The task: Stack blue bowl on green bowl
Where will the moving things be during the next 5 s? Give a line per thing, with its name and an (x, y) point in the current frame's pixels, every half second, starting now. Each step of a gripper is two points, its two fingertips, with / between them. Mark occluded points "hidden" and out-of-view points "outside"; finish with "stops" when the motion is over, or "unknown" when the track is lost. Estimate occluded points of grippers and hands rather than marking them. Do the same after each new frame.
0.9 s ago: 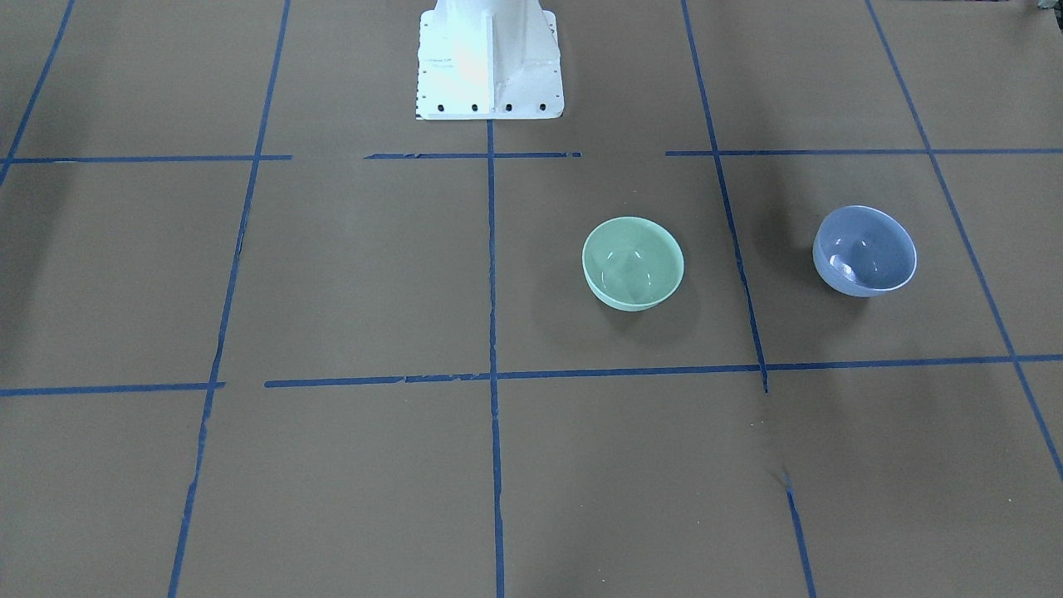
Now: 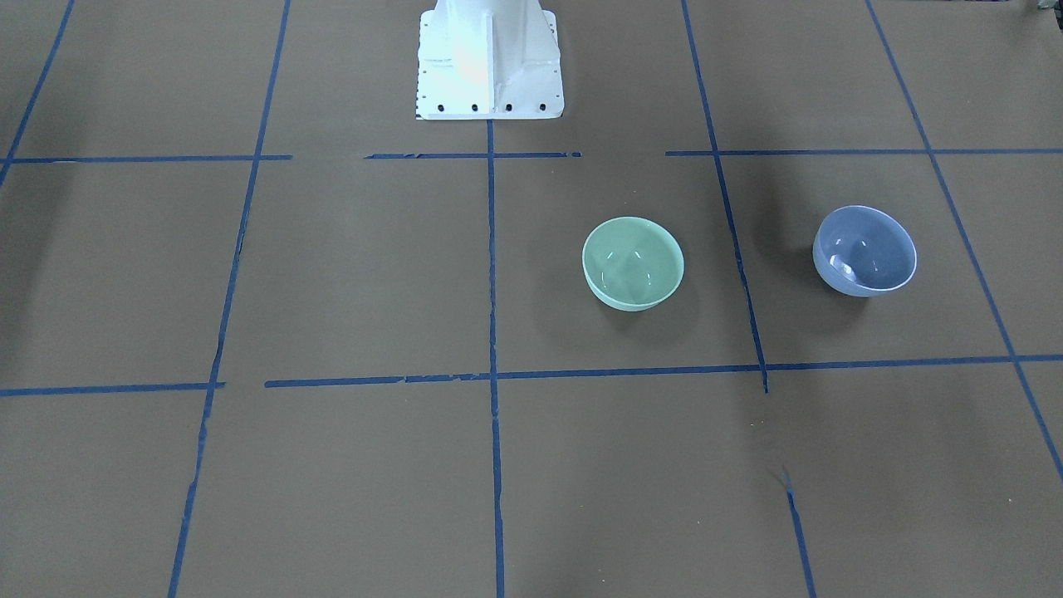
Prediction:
blue bowl: (864, 251) (864, 251) (864, 251) (864, 251) (864, 251) (880, 221) (896, 190) (899, 167) (820, 186) (742, 204) (676, 223)
robot's left gripper: outside outside/(1031, 227) (1001, 228)/(947, 224) (943, 241)/(893, 241) (916, 250)/(876, 251) (896, 249)/(893, 249) (904, 214)/(902, 214) (956, 171)/(953, 170) (966, 164)/(963, 164) (808, 180)/(806, 180) (709, 227)/(707, 228)

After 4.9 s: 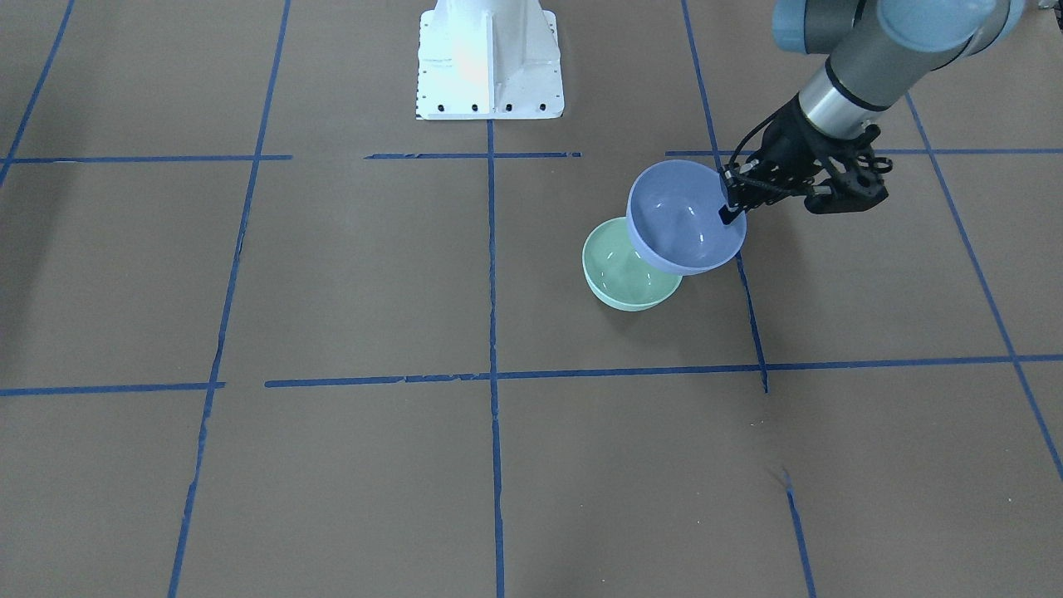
blue bowl: (686, 218) (653, 235) (643, 245) (637, 255) stops
robot's left gripper: (728, 218)/(725, 218) (690, 235)/(687, 235) (684, 234)/(682, 234) (696, 232)/(671, 233) (739, 224)/(686, 219) (872, 249)/(804, 234) outside/(999, 256) outside outside outside outside

